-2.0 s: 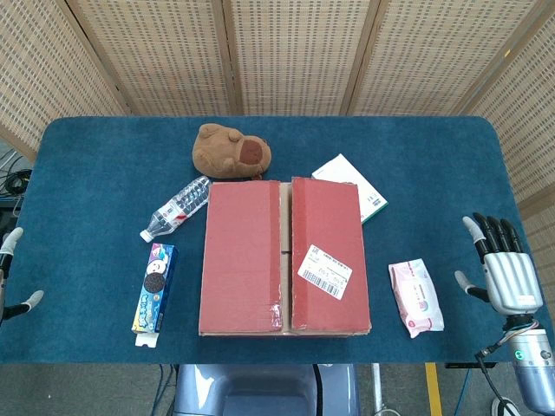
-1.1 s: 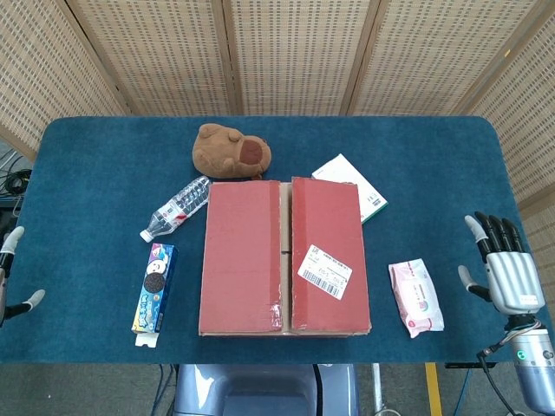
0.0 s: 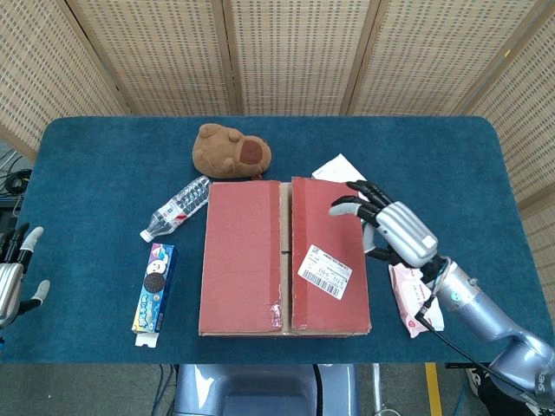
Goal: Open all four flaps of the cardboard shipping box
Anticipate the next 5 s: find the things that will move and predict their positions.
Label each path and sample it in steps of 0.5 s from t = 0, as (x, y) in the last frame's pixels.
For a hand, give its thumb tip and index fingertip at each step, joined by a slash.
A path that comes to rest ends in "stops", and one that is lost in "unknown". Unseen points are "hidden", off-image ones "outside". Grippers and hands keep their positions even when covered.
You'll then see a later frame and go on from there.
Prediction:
red cardboard shipping box: (284, 257) (284, 257) (284, 257) (284, 257) (285, 257) (285, 257) (285, 257) (292, 256) (310, 255) (315, 257) (301, 259)
left robot hand: (46, 283)/(40, 229) (45, 283)/(39, 229) (44, 283)/(37, 230) (42, 285)/(35, 232) (41, 286)/(34, 233) (41, 285)/(33, 232) (44, 287)/(37, 234) (48, 288)/(42, 234) (48, 285)/(43, 232) (57, 277)/(57, 224) (87, 258)/(103, 210)
right robot hand: (367, 246)/(331, 211) (319, 258)/(284, 242) (316, 256)/(287, 245) (312, 257)/(286, 250) (315, 257)/(290, 249) (322, 252)/(297, 244) (349, 239)/(322, 224) (385, 224)/(358, 209) (407, 215)/(381, 200) (420, 211)/(395, 197) (426, 215)/(406, 191)

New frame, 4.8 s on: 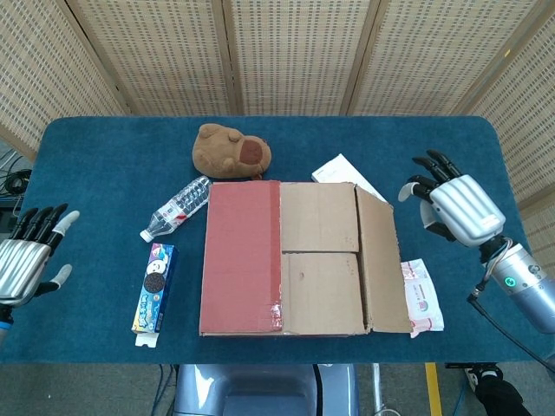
red cardboard shipping box: (302, 259) (300, 259) (300, 259) (300, 259) (300, 259) (300, 259) (299, 258) (299, 257) (293, 256) (280, 258) (273, 260)
left robot hand: (68, 267)/(77, 213) (114, 245)/(142, 206) (179, 242)/(215, 220) (240, 244)/(274, 232) (267, 250)/(293, 245) (268, 253)/(291, 250) (263, 252)/(284, 250) (241, 237)/(265, 233) (199, 227)/(227, 221) (158, 225)/(185, 217) (149, 228)/(176, 204)
right robot hand: (424, 211)/(401, 199) (430, 222)/(413, 179) (435, 236)/(420, 195) (435, 243)/(420, 202) (438, 244)/(422, 203) (441, 243)/(425, 202) (442, 242)/(427, 202) (438, 240)/(422, 201) (431, 241)/(414, 202) (426, 243)/(409, 203) (425, 244)/(408, 204)

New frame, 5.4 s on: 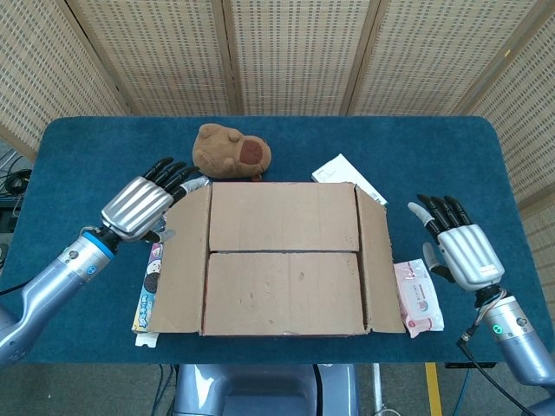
red cardboard shipping box: (278, 260) (278, 260) (278, 260) (278, 260) (278, 260) (278, 260) (278, 259) (279, 252) (279, 241) (278, 246) (278, 246)
left robot hand: (173, 233)/(206, 180) (207, 246)/(231, 188) (230, 256)/(247, 197) (236, 258)/(251, 200) (232, 255)/(246, 197) (225, 241)/(240, 179) (221, 219)/(236, 153) (227, 180)/(237, 114) (226, 166)/(230, 102) (218, 181)/(223, 126) (217, 205)/(219, 180)
right robot hand: (427, 244)/(410, 205) (427, 245)/(411, 205) (432, 245)/(416, 205) (434, 245)/(419, 205) (436, 246)/(422, 205) (436, 246)/(421, 205) (436, 245)/(421, 205) (437, 246)/(423, 206) stops

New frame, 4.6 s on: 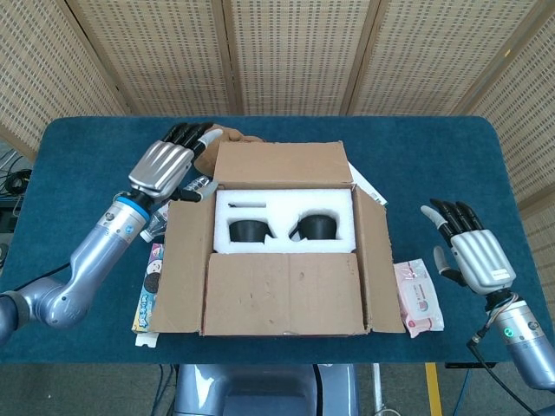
red cardboard shipping box: (278, 246) (278, 246) (278, 246) (278, 246) (278, 246) (278, 246) (278, 248) (278, 247) (280, 262) (280, 267) (280, 269)
left robot hand: (216, 184)/(221, 132) (218, 210)/(219, 192) (230, 236)/(230, 219) (243, 258)/(244, 241) (255, 269)/(255, 251) (259, 272)/(262, 256) (258, 282)/(272, 272) (250, 304)/(277, 302) (239, 344)/(265, 342) (225, 339)/(250, 326) (170, 285)/(179, 251)
right robot hand: (437, 248)/(423, 208) (436, 250)/(422, 210) (439, 252)/(425, 211) (443, 253)/(429, 211) (447, 253)/(433, 211) (447, 252)/(434, 210) (441, 250)/(427, 209) (439, 250)/(425, 209) (439, 250)/(426, 209) (442, 250)/(429, 209) (449, 250)/(437, 209)

